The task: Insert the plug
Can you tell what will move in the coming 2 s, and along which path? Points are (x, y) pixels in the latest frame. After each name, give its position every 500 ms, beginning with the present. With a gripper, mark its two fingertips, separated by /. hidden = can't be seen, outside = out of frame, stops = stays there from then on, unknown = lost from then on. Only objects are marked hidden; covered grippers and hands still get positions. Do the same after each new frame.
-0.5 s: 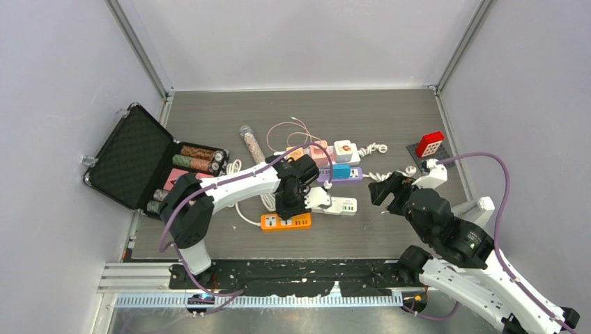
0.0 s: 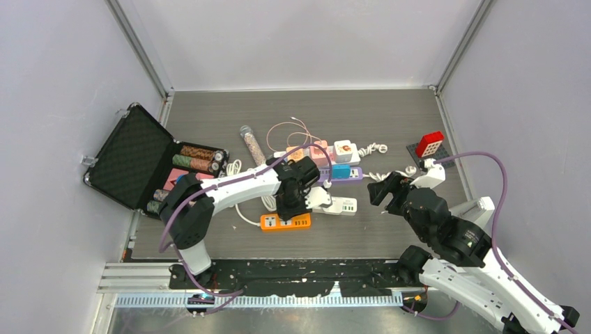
robot's left gripper: (286, 213)/(286, 219) (285, 193)/(289, 221) (268, 176)/(283, 204) (218, 179)/(245, 200) (201, 188)/(228, 205)
robot's right gripper: (369, 185)/(393, 191) (369, 186)/(392, 191) (380, 179)/(407, 185) (447, 170)/(476, 183) (502, 186)/(524, 203)

